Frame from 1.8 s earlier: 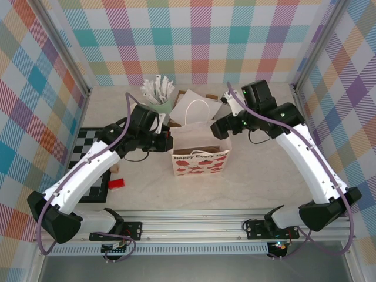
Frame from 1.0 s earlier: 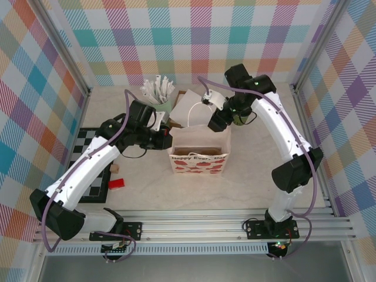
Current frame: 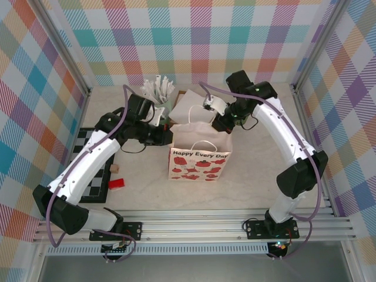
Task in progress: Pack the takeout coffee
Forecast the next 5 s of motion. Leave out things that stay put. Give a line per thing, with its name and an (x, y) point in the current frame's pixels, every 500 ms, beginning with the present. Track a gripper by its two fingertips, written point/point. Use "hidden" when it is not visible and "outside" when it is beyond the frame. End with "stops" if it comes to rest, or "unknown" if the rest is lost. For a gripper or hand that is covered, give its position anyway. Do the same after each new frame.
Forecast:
red and white paper bag: (199, 152) (199, 147) (197, 144) (192, 143) stops
robot's left gripper: (173, 139)/(173, 139) (156, 126)/(173, 124) (131, 127)/(153, 121) (128, 129)/(150, 122) (124, 130)/(146, 121) (123, 132)/(144, 123) (123, 134)/(144, 125) (123, 135)/(145, 126) (123, 137)/(144, 128) stops
robot's right gripper: (213, 128)/(213, 127) (219, 129)/(219, 128) (215, 137)/(215, 137) (209, 131)/(209, 131) (206, 130)/(223, 123) (246, 99)/(268, 104) (247, 108)/(265, 115) (235, 105)/(253, 106) (235, 108)/(254, 109) (235, 110)/(252, 111) (236, 110)/(250, 111)

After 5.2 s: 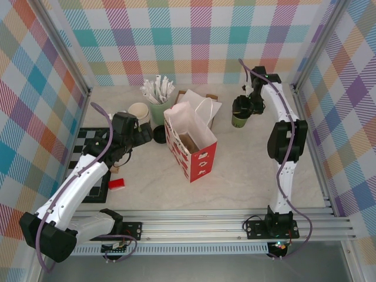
green coffee cup with black lid: (240, 115) (238, 134) (239, 143) stops
robot's right gripper: (236, 112)/(249, 113) (234, 130)/(248, 131) (232, 139)/(251, 141) (231, 137)/(252, 138) (229, 140)/(250, 140) stops

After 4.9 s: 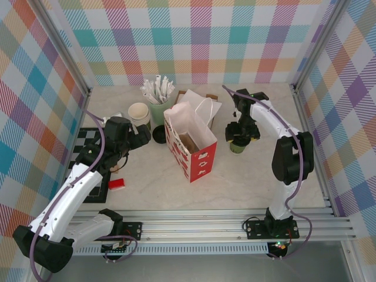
green coffee cup with black lid: (239, 142) (239, 140) (240, 140) (239, 136) (232, 120) (216, 116) (194, 125) (189, 127) (186, 130) (187, 132) (187, 137)
robot's left gripper: (122, 139)/(144, 131) (126, 139)/(147, 131) (132, 118)/(152, 113) (157, 93)/(171, 100) (166, 101)/(177, 108) (172, 102)/(176, 106) (173, 105)/(178, 108) (148, 100)/(165, 100) (158, 120)/(171, 116) (164, 128)/(164, 128) (159, 131)/(159, 131)
robot's right gripper: (231, 141)/(248, 140) (232, 139)/(249, 138) (233, 140)/(250, 139) (233, 139)/(251, 137) (234, 121)/(255, 118) (212, 124)/(232, 113) (190, 134)/(208, 122) (184, 135)/(202, 124) (181, 137)/(199, 126) (182, 139)/(200, 129) (183, 141)/(201, 132)

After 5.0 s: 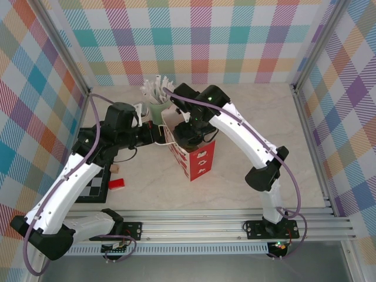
green coffee cup with black lid: (187, 137) (193, 137) (190, 140) (190, 140) (192, 142) (194, 143) (193, 143) (192, 143) (193, 144) (195, 145) (198, 146)
robot's left gripper: (159, 131)/(159, 131) (158, 134)/(158, 134) (169, 132)/(171, 132) (144, 111)/(159, 111) (165, 105)/(177, 110) (173, 109)/(178, 112) (177, 112)/(177, 112) stops
robot's right gripper: (183, 141)/(201, 132) (189, 141)/(207, 133) (185, 147)/(203, 139) (186, 148)/(203, 139) (189, 152)/(205, 142) (190, 153)/(206, 143) (191, 154)/(206, 144) (188, 152)/(205, 144) (190, 155)/(206, 147) (194, 161)/(210, 152) (195, 161)/(211, 153)

